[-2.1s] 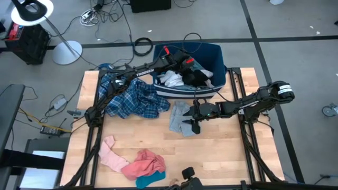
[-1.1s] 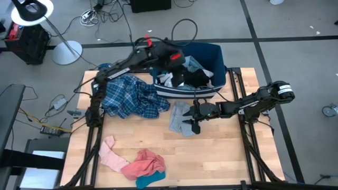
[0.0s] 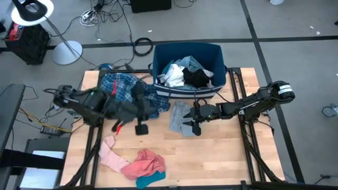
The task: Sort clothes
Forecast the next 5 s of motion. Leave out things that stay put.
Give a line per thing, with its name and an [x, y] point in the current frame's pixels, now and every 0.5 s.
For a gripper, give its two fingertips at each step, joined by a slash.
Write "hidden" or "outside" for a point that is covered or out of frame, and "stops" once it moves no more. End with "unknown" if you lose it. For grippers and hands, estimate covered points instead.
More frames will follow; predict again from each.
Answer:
coral pink garment: [145, 165] [145, 165] [145, 165] [145, 165] [145, 165] [145, 165] [145, 164] [151, 150] [157, 137] [149, 115] [163, 84]
robot's left gripper: [157, 106]/[158, 110] [149, 128]/[150, 132] [144, 141]/[144, 144] [142, 146]/[142, 149] [142, 152]/[143, 155] [143, 159]/[144, 161] [147, 159]/[147, 159] [150, 150]/[150, 150] [150, 129]/[150, 129] [150, 93]/[150, 93] [161, 55]/[161, 55]

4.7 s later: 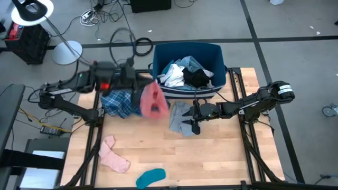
coral pink garment: [154, 101] [170, 73] [180, 59] [181, 68] [183, 77] stops
robot's left gripper: [154, 79]/[154, 79] [166, 38]/[166, 38] [172, 37]/[172, 37] [186, 59]/[186, 59] [184, 73]/[184, 73] [183, 72]/[183, 72] [189, 64]/[190, 67] [184, 66]/[185, 69] [168, 75]/[169, 78] [155, 92]/[155, 96] [145, 106]/[145, 110]

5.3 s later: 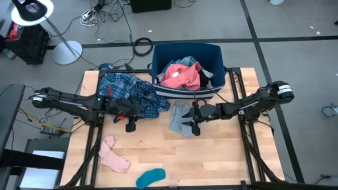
light grey garment: [182, 119] [182, 119] [182, 119] [182, 119] [180, 120] [173, 123] [169, 115] [169, 87] [171, 66] [172, 70] [173, 71]
robot's left gripper: [146, 114]/[146, 118] [143, 123]/[142, 126] [144, 126]/[143, 130] [144, 126]/[144, 129] [144, 126]/[144, 130] [145, 126]/[144, 129] [145, 122]/[144, 126] stops
robot's right gripper: [182, 123]/[182, 118] [189, 132]/[189, 127] [186, 121]/[187, 116] [184, 121]/[185, 117] [178, 121]/[180, 117] [168, 125]/[168, 125] [169, 113]/[169, 113] [171, 80]/[171, 80] [175, 58]/[175, 58] [171, 68]/[171, 68] [175, 75]/[176, 75]

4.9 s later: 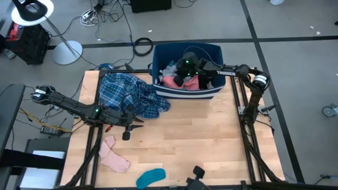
light grey garment: [173, 71] [174, 71] [177, 72] [178, 72] stops
robot's left gripper: [144, 122]/[143, 126] [144, 122]/[143, 126] [144, 122]/[143, 126] [144, 122]/[144, 126] [145, 122]/[145, 126] [146, 120]/[146, 124] [147, 119]/[146, 123] [146, 117]/[146, 121] [146, 117]/[146, 121] [143, 111]/[144, 115] [141, 105]/[143, 109]
robot's right gripper: [175, 74]/[175, 74] [176, 74]/[178, 71] [182, 66]/[185, 61] [184, 86]/[184, 79] [185, 101]/[185, 94] [185, 112]/[184, 106] [188, 104]/[188, 97] [198, 114]/[197, 107] [188, 123]/[188, 117] [182, 128]/[182, 122] [181, 128]/[181, 122]

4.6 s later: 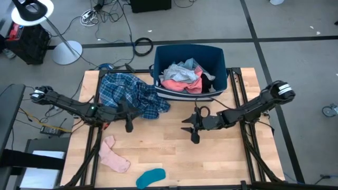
blue plaid shirt: [131, 97] [131, 97] [131, 97] [131, 97] [131, 97] [132, 97] [137, 98] [141, 100] [148, 96] [158, 80] [167, 80]
robot's left gripper: [142, 109]/[143, 113] [141, 104]/[143, 108] [139, 99]/[143, 106] [131, 95]/[135, 100] [130, 95]/[134, 100] [134, 103]/[135, 104] [144, 99]/[144, 99] [143, 93]/[143, 93] [143, 69]/[143, 69] [163, 30]/[163, 30] [181, 28]/[181, 28]
robot's right gripper: [181, 128]/[182, 122] [180, 128]/[181, 122] [180, 128]/[181, 122] [180, 128]/[181, 122] [180, 128]/[181, 122] [180, 127]/[180, 121] [180, 127]/[181, 122] [188, 126]/[189, 121] stops

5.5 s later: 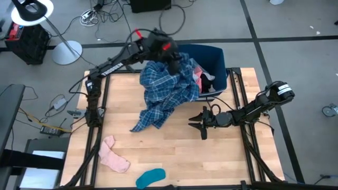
robot's left gripper: [180, 57]/[180, 57] [187, 68]/[187, 69] [189, 75]/[189, 76] [189, 70]/[190, 73] [181, 63]/[183, 67] [173, 61]/[175, 65] [158, 78]/[160, 83] [145, 100]/[147, 104] [147, 105]/[149, 109] [145, 106]/[148, 112] [150, 111]/[154, 117]

